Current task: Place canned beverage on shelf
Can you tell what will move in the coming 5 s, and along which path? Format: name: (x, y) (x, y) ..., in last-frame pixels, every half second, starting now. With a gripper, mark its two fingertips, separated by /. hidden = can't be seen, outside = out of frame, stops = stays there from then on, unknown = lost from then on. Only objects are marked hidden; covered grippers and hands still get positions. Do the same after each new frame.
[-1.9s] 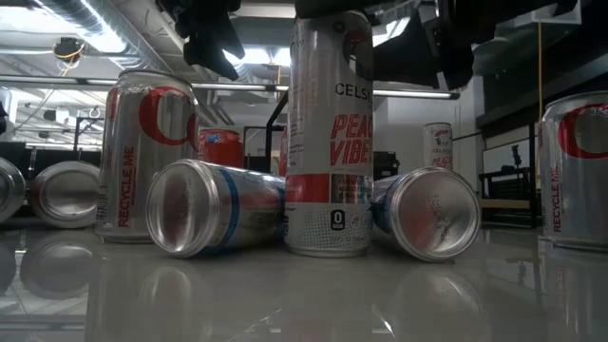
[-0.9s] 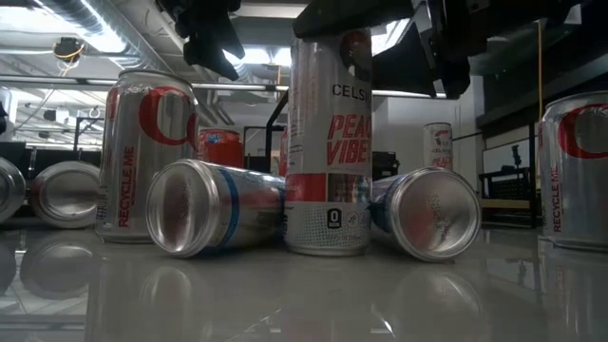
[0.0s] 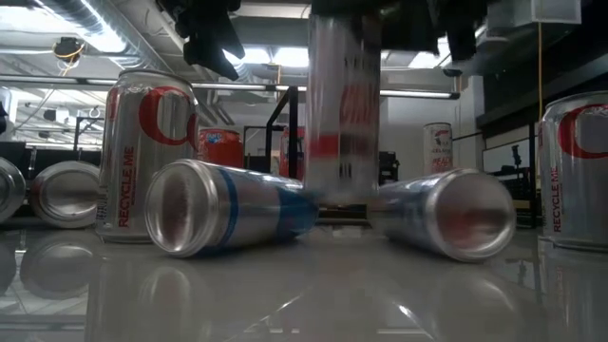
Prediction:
white Celsius Peach Vibe can: (343, 97) (408, 30) (452, 76) (475, 102) (458, 109) (455, 125) (462, 147) (466, 156) stops
blue and silver Red Bull can: (228, 207) (230, 207) (228, 207) (230, 207) (230, 207) (230, 207) (223, 207) (208, 206) stops
blue and silver Red Bull can: (444, 215) (468, 216) (476, 215) (462, 215) (439, 214) (406, 213) (374, 213) (351, 212) stops
robot's left gripper: (238, 79)/(243, 60) (238, 79)/(243, 60) (238, 79)/(244, 60) (240, 77)/(248, 61) (245, 74)/(251, 58) (247, 71)/(256, 57) stops
robot's right gripper: (320, 13)/(346, 43) outside (436, 43)/(457, 44) (439, 74)/(460, 73) (414, 66)/(429, 70) (440, 88)/(453, 95) (447, 110)/(462, 114) (450, 116)/(465, 120) (450, 118)/(466, 123) stops

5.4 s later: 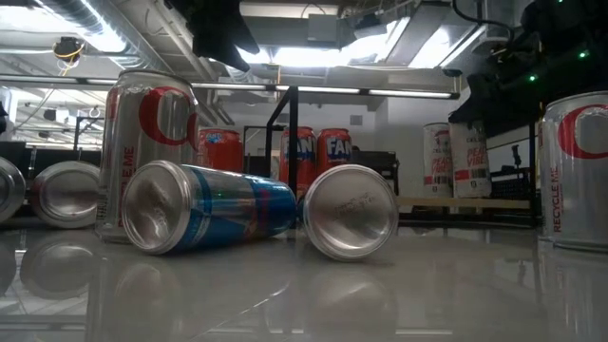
robot's right gripper: (452, 122)/(468, 126) (449, 122)/(471, 126) (444, 94)/(465, 102) (441, 56)/(455, 72) (464, 99)/(467, 104) (477, 127)/(477, 127) (478, 103)/(478, 103) (478, 130)/(478, 130) (477, 131)/(477, 131) (470, 141)/(471, 141) (468, 138)/(469, 138)

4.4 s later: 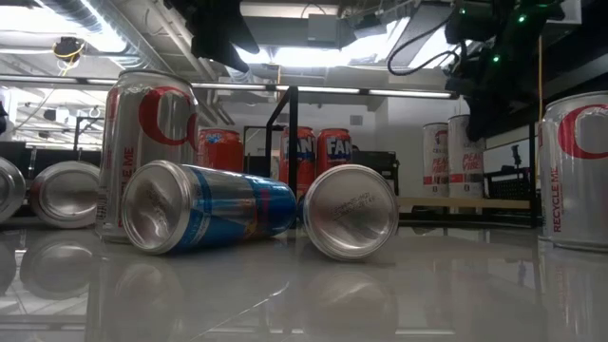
robot's right gripper: (471, 140)/(471, 140) (468, 141)/(468, 141) (470, 112)/(470, 112) (498, 61)/(498, 61) outside outside outside outside outside outside outside

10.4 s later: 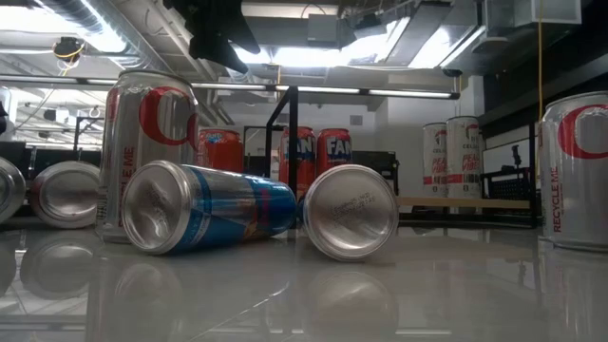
white Celsius Peach Vibe can: hidden hidden hidden hidden hidden hidden hidden (573, 99) (539, 110) (507, 125) (500, 141)
robot's right gripper: outside outside outside outside outside outside outside outside (533, 69)/(540, 75) (494, 91)/(502, 93) (487, 101)/(496, 104)

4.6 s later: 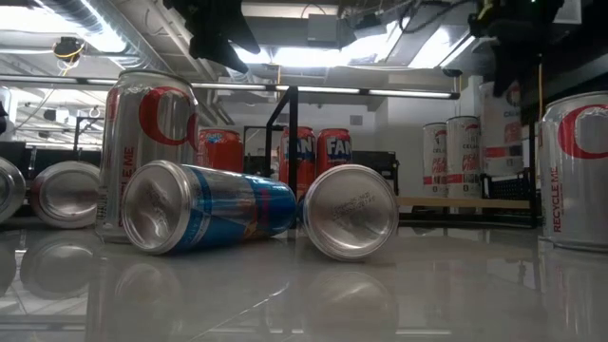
white Celsius Peach Vibe can: (502, 128) (499, 144) (497, 148) (494, 148) (492, 152) stops
robot's right gripper: (496, 95)/(504, 96) (488, 109)/(497, 112) (487, 116)/(495, 118) (488, 116)/(496, 118) (484, 126)/(492, 127) (485, 126)/(493, 128) (487, 128)/(496, 129) (486, 107)/(496, 109) (471, 68)/(483, 74) (461, 12)/(461, 39) outside

